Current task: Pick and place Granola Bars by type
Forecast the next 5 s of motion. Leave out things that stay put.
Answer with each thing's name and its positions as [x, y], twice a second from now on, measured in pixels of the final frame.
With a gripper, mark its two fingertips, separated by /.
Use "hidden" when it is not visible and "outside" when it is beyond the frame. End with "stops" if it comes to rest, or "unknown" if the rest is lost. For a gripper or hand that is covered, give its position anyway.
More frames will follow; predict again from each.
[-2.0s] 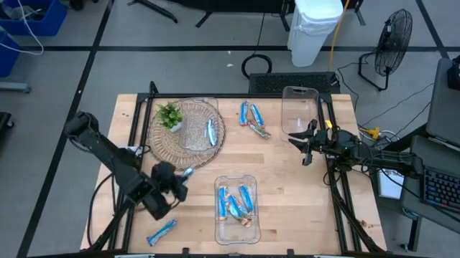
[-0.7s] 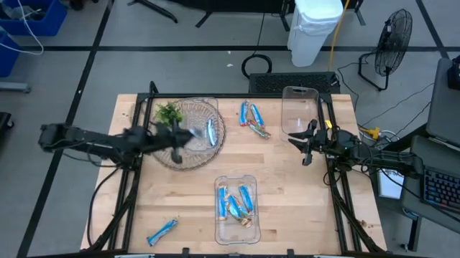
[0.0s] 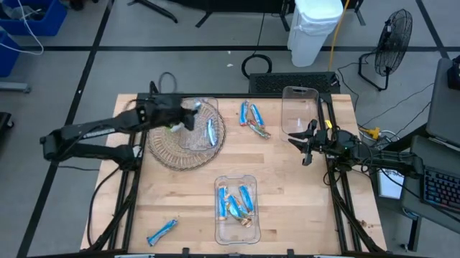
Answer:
blue granola bar: [195, 109] [202, 124] [203, 126] [203, 127] [203, 127] [203, 126] stops
robot's left gripper: [197, 111]/[197, 111] [203, 123]/[204, 123] [204, 125]/[205, 125] [205, 126]/[205, 126] [205, 126]/[205, 126] [205, 129]/[208, 130] [207, 128]/[212, 133] [208, 140]/[211, 146] [193, 192]/[194, 200] [166, 223]/[170, 230] [167, 227]/[170, 231]

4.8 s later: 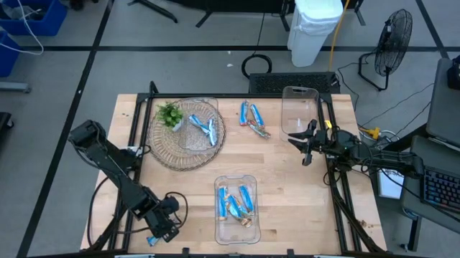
blue granola bar: [162, 232] hidden hidden hidden hidden [195, 183] [192, 164] [193, 158] [193, 158] [213, 162] [196, 126]
robot's left gripper: [166, 227]/[169, 232] [168, 229]/[171, 234] [172, 226]/[175, 231] [173, 213]/[176, 217] [178, 202]/[178, 203] [193, 191]/[193, 191] [201, 163]/[201, 163] [202, 156]/[202, 156] [201, 156]/[201, 156] [223, 168]/[223, 168] [199, 115]/[199, 115]

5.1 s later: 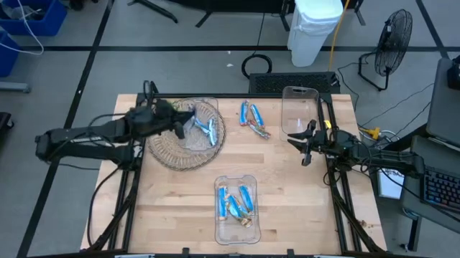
blue granola bar: [190, 117] [194, 125] [198, 127] [200, 127] [202, 128] [205, 132] stops
robot's left gripper: [194, 112]/[194, 112] [200, 129]/[200, 129] [201, 130]/[201, 131] [202, 131]/[202, 131] [207, 130]/[209, 131] [207, 132]/[208, 133] [204, 150]/[203, 152] [183, 146]/[183, 148] [174, 143]/[174, 145] [177, 144]/[177, 147] [180, 147]/[180, 150]

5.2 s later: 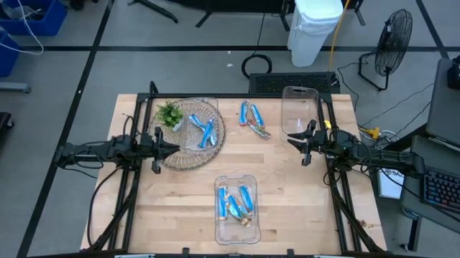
robot's right gripper: [287, 140]/[288, 136] [287, 140]/[288, 136] [289, 137]/[290, 133] [294, 133]/[294, 129] [266, 107]/[269, 104] [245, 102]/[247, 99] [257, 113]/[262, 107] [253, 119]/[259, 113] [255, 118]/[257, 115] [261, 102]/[261, 102] [301, 108]/[301, 108]

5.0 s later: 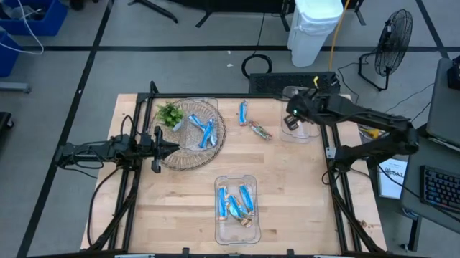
blue and silver granola bar: [260, 130] [260, 130] [260, 130] [260, 130] [260, 130] hidden hidden hidden hidden [278, 95] hidden
robot's right gripper: [301, 108]/[301, 108] [297, 114]/[297, 114] [291, 113]/[293, 112] [267, 111]/[272, 108] [259, 117]/[263, 112] [263, 136]/[266, 129] [263, 136]/[267, 130] [265, 134]/[265, 134] [264, 127]/[264, 127] [285, 100]/[285, 100] [303, 109]/[303, 109]

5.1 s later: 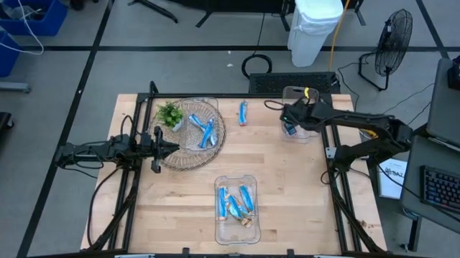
robot's right gripper: [304, 113]/[304, 113] [299, 119]/[299, 119] [294, 119]/[297, 117] [281, 115]/[286, 112] [254, 107]/[258, 102] [235, 111]/[239, 102] [239, 118]/[242, 113] [242, 116]/[242, 116] [234, 89]/[234, 89] [227, 89]/[227, 89] [243, 112]/[243, 112]

